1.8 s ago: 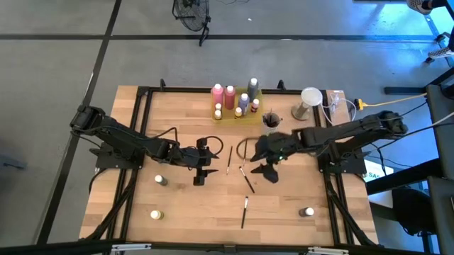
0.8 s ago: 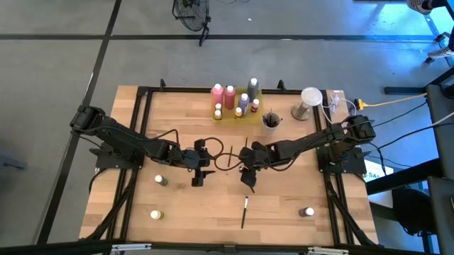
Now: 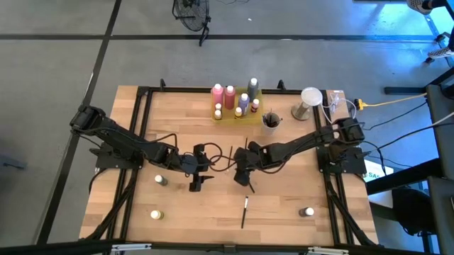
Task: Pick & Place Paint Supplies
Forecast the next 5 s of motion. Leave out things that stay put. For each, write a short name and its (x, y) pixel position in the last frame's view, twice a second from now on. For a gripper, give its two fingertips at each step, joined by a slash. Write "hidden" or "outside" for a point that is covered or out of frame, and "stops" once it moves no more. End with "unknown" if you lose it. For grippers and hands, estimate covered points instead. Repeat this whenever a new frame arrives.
black paintbrush: (247, 180) (247, 180) (247, 180) (247, 180) (247, 180) (247, 179) (252, 178) (254, 179) (255, 180) (256, 178) (260, 170)
robot's right gripper: (236, 169)/(240, 161) (238, 172)/(242, 164) (239, 171)/(243, 165) (240, 169)/(243, 164) (241, 168)/(244, 164) (243, 167)/(244, 166) (244, 167)/(244, 167) (243, 166)/(243, 166) (243, 166)/(243, 166) (242, 167)/(242, 167) (247, 161)/(247, 161)

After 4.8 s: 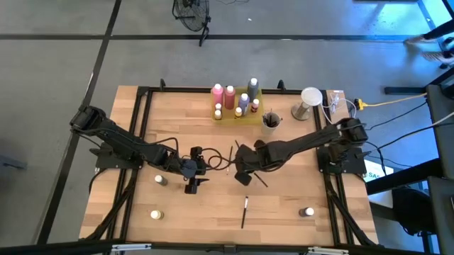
black paintbrush: (258, 176) (263, 161) (268, 147) (273, 132) (273, 117) (275, 115) hidden hidden hidden hidden (270, 120)
robot's right gripper: (244, 163)/(244, 163) (261, 148)/(261, 148) (282, 120)/(282, 120) (270, 119)/(270, 119) (274, 100)/(274, 100) (275, 101)/(275, 101) (272, 104)/(272, 104) (270, 109)/(270, 109) (268, 110)/(271, 108) (264, 108)/(268, 102) (267, 155)/(262, 147)

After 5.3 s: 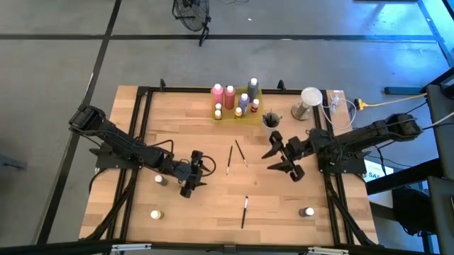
robot's left gripper: (211, 172)/(207, 184) (214, 170)/(209, 188) (203, 157)/(202, 174) (159, 143)/(168, 158) (153, 146)/(163, 160) (148, 148)/(154, 163) (154, 146)/(160, 161) (147, 147)/(154, 162) (154, 150)/(160, 164) (155, 145)/(162, 160) (156, 144)/(162, 159)
robot's right gripper: (267, 167)/(262, 158) (263, 177)/(258, 167) (261, 175)/(257, 165) stops

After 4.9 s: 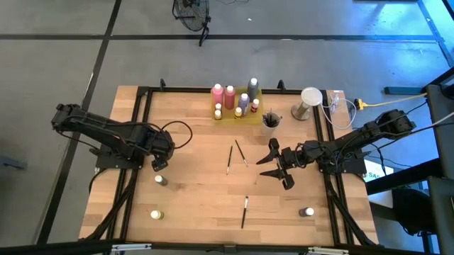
robot's left gripper: (155, 144)/(162, 159) (153, 147)/(161, 160) (154, 148)/(162, 161) (155, 147)/(161, 162) (154, 146)/(156, 162) (157, 147)/(160, 163) (157, 148)/(159, 163) (157, 149)/(159, 162) (158, 152)/(159, 159) stops

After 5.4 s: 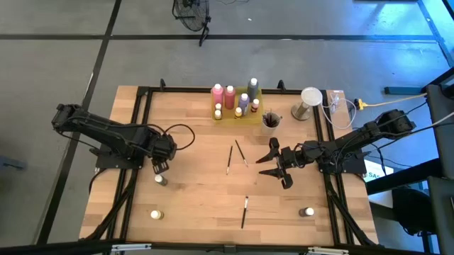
robot's left gripper: (160, 152)/(162, 158) (166, 146)/(169, 152) (184, 142)/(185, 148) (207, 127)/(209, 133) (221, 119)/(224, 124) (227, 109)/(231, 114) (228, 103)/(232, 108) (227, 106)/(230, 111) (227, 110)/(230, 114) stops

